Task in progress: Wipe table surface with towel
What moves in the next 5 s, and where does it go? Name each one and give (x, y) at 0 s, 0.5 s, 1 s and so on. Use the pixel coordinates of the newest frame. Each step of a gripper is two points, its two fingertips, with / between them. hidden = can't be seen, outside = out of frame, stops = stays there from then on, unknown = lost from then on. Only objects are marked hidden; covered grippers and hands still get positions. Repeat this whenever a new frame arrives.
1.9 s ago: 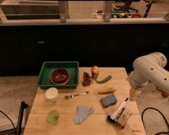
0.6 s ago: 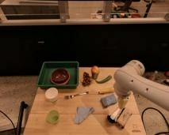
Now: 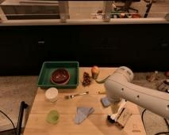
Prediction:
robot's right gripper: (114, 111)/(106, 91) (111, 114)/(102, 94) (108, 116)/(98, 97) (106, 118)/(96, 99) (105, 119)/(94, 100) (103, 120)/(92, 101) (101, 120)/(90, 102) (100, 120)/(89, 102) (99, 120)/(87, 103) (98, 120)/(86, 103) (97, 120)/(85, 104)

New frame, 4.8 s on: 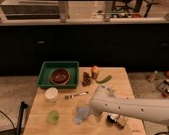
robot's right gripper: (98, 120)/(85, 104) (97, 120)/(84, 104) (93, 120)/(82, 104) (89, 120)/(78, 103) (89, 119)/(79, 103) (89, 119)/(80, 103) (89, 120)/(80, 104) (86, 115)/(82, 107) (85, 110)/(84, 108) stops

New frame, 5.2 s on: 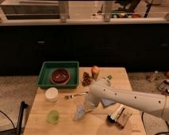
blue-gray towel: (82, 112) (84, 111) (84, 113) (84, 116) (84, 118) (82, 112) (77, 111) (77, 119) (84, 118) (84, 111) (79, 109)
robot's right gripper: (85, 109)/(84, 108) (87, 108)/(86, 107) (84, 106)/(83, 105) (80, 113)/(79, 111) (87, 116)/(87, 115) (88, 108)/(88, 107) (80, 108)/(79, 107) (78, 117)/(77, 116) (88, 116)/(87, 115) (88, 107)/(87, 106) (81, 106)/(80, 105)

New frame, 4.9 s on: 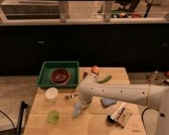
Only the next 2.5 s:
blue-gray towel: (79, 109) (82, 109) (84, 109) (87, 108) (86, 113) (85, 117)
robot's right gripper: (82, 105)/(81, 104) (80, 113)/(80, 111) (89, 115)/(89, 114) (90, 106)/(89, 105) (82, 107)/(81, 106) (84, 115)/(83, 114)

